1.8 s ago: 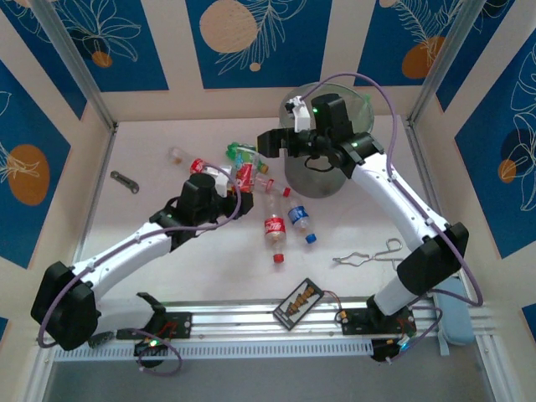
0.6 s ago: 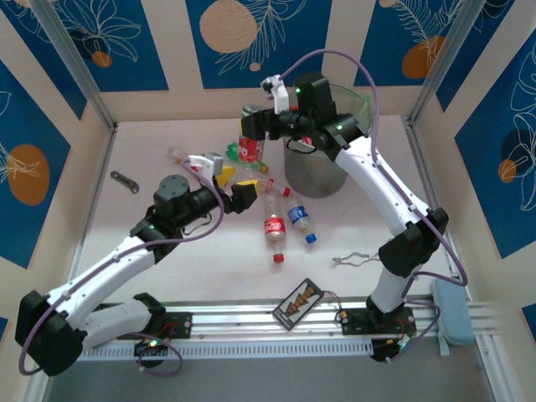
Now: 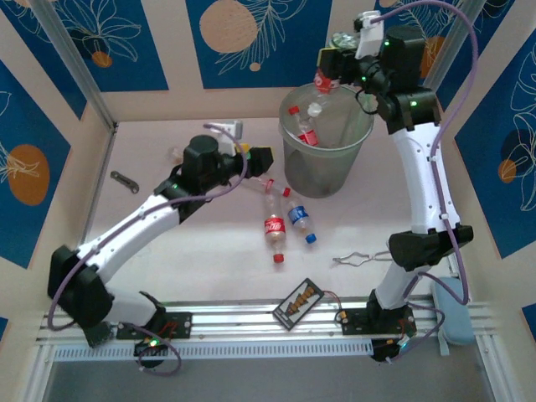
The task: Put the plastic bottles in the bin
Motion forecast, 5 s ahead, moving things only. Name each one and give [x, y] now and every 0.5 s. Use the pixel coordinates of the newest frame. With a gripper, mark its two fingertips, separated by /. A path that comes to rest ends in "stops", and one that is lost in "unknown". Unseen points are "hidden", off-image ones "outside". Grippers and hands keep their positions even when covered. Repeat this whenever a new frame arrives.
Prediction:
red-label bottle with white cap: [328, 73] [337, 100] [322, 141] [319, 142] [318, 141] stops
robot's left gripper: [249, 148]/[271, 150] [271, 130]/[296, 132] [275, 133]/[300, 134] [277, 132]/[301, 133] [277, 131]/[301, 132] [274, 133]/[298, 133] [274, 132]/[297, 133] [272, 133]/[296, 133] [255, 124]/[282, 125] [220, 174]/[248, 172] [250, 230]/[277, 229]
robot's right gripper: [323, 53]/[343, 50] [328, 80]/[346, 77] [309, 123]/[324, 120] [302, 129]/[320, 124] [305, 118]/[327, 113] [305, 116]/[320, 113] [304, 123]/[316, 124] [314, 106]/[329, 108] [321, 105]/[336, 106] [331, 130]/[349, 129] [333, 132]/[358, 134]

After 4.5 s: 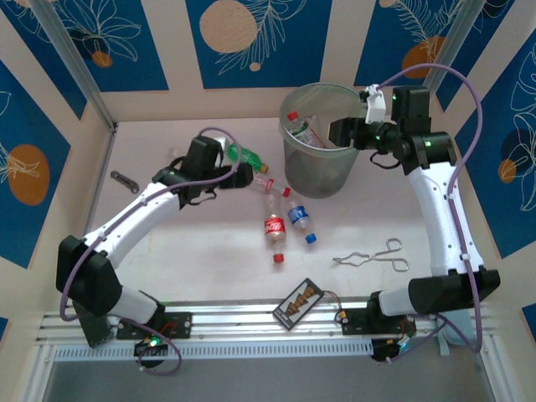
cola bottle with red cap: [275, 225] [272, 224] [270, 224] [268, 223] [264, 207] [261, 185] [261, 174] [264, 173] [286, 120] [329, 78] [343, 103]
robot's left gripper: [220, 175]/[248, 173] [250, 230]/[278, 229] [257, 236]/[282, 235] [259, 237]/[277, 236] [255, 231]/[271, 231] [251, 199]/[266, 201] [255, 189]/[269, 194] [256, 188]/[270, 194] [248, 185]/[274, 196] [241, 149]/[267, 152] [266, 129]/[290, 128]
robot's right gripper: [331, 130]/[349, 130] [333, 132]/[358, 134] [334, 131]/[360, 133] [329, 132]/[354, 135] [324, 132]/[349, 135] [276, 134]/[297, 130] [254, 141]/[275, 139] [255, 142]/[269, 141] [264, 100]/[277, 96] [330, 47]/[349, 45] [339, 73]/[358, 71]

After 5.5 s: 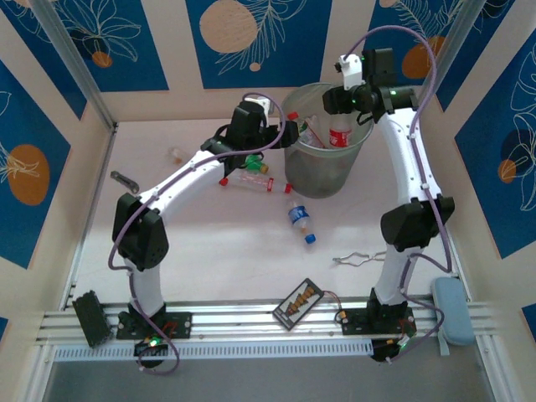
cola bottle with red cap: [340, 127] [333, 136] [325, 132] [324, 132] stops
robot's left gripper: [271, 132]/[294, 130] [272, 131]/[295, 129] [273, 130]/[295, 128] [273, 130]/[295, 128] [273, 130]/[295, 128] [271, 130]/[294, 128] [230, 129]/[257, 124] [184, 162]/[206, 147] [195, 179]/[210, 161] [199, 181]/[208, 168] [196, 175]/[206, 164]
robot's right gripper: [329, 101]/[346, 96] [319, 112]/[335, 106] [314, 107]/[338, 99] [318, 113]/[333, 110] [312, 123]/[325, 121] [320, 106]/[338, 104] [318, 115]/[337, 111] [319, 129]/[344, 123] [323, 133]/[349, 127] stops

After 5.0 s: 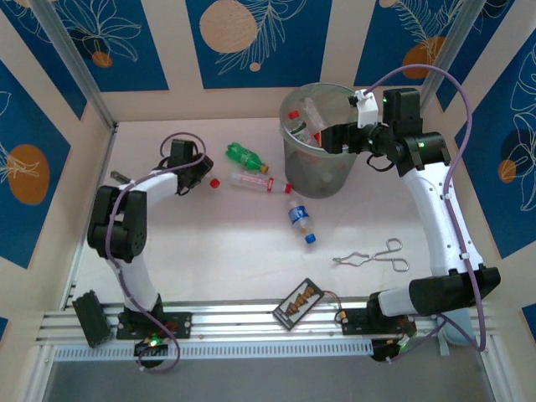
cola bottle with red cap: [320, 133] [320, 133] [320, 133] [320, 133] [320, 133] [321, 133] [322, 133] [322, 135] [322, 139] [323, 143] [323, 146]
cola bottle with red cap: [192, 162] [194, 146] [222, 152] [233, 153] [244, 155] [274, 117] [329, 82] [347, 92] [337, 111] [326, 129] [325, 141]
robot's left gripper: [196, 176]/[206, 165] [196, 162]/[208, 154] [221, 168]/[234, 169] [241, 170]/[253, 176] [244, 170]/[256, 175] [228, 153]/[248, 157] [234, 135]/[254, 130] [261, 136]/[283, 131] [265, 139]/[286, 133] stops
robot's right gripper: [324, 136]/[350, 131] [313, 131]/[338, 124] [253, 122]/[276, 114] [231, 121]/[252, 121] [235, 125]/[247, 125] [258, 82]/[271, 81] [345, 38]/[363, 38] [336, 74]/[353, 71] [314, 104]/[329, 99] [306, 112]/[321, 107] [298, 115]/[321, 110]

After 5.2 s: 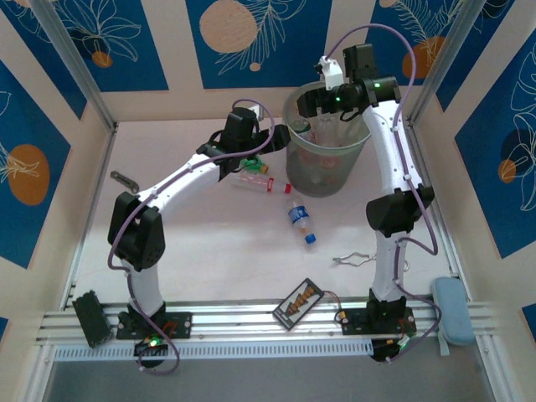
clear bottle with red band and cap: [259, 182] [259, 182] [259, 182] [259, 182] [259, 182] [259, 182] [259, 182] [256, 183] [249, 184] [233, 178] [215, 175]
robot's left gripper: [267, 141]/[287, 135] [267, 141]/[287, 135] [267, 141]/[287, 135] [265, 140]/[286, 134] [228, 140]/[252, 131] [224, 181]/[244, 164] [234, 192]/[248, 175] [239, 188]/[247, 175] [227, 190]/[233, 179] [216, 179]/[223, 170] [199, 178]/[212, 167]
robot's right gripper: [302, 108]/[326, 101] [317, 119]/[334, 115] [315, 133]/[331, 130] [316, 100]/[337, 96] [314, 111]/[334, 107] [315, 118]/[335, 114] [318, 122]/[339, 118] [321, 128]/[342, 125] [321, 129]/[342, 125] [298, 139]/[318, 131] [258, 171]/[273, 158]

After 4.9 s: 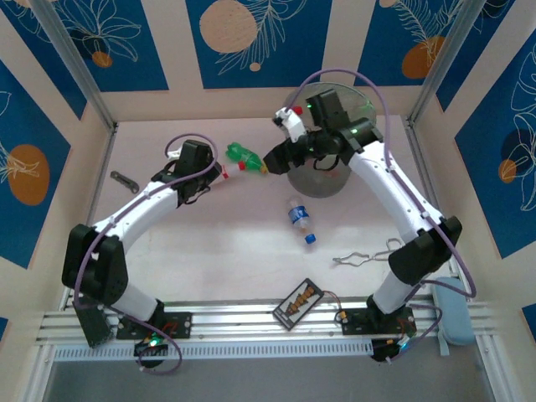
clear bottle with red band and cap: [214, 174] [217, 178] [219, 185] [222, 175] [231, 163] [243, 157] [252, 146] [295, 95] [314, 80] [310, 96] [315, 112]
robot's left gripper: [203, 176]/[213, 167] [191, 184]/[205, 163] [203, 195]/[210, 176] [205, 183]/[210, 171] [218, 147]/[227, 137] [238, 146]/[246, 138] [239, 141]/[251, 123] [214, 134]/[226, 117] [232, 150]/[245, 133] [228, 151]/[243, 135] [228, 151]/[242, 135]
robot's right gripper: [265, 164]/[281, 151] [254, 178]/[269, 166] [269, 175]/[287, 162] [268, 178]/[285, 165] [252, 174]/[267, 164] [241, 169]/[254, 163] [247, 158]/[256, 154] [291, 102]/[303, 97] [308, 83]/[319, 79] [299, 107]/[318, 98] [311, 75]/[326, 68]

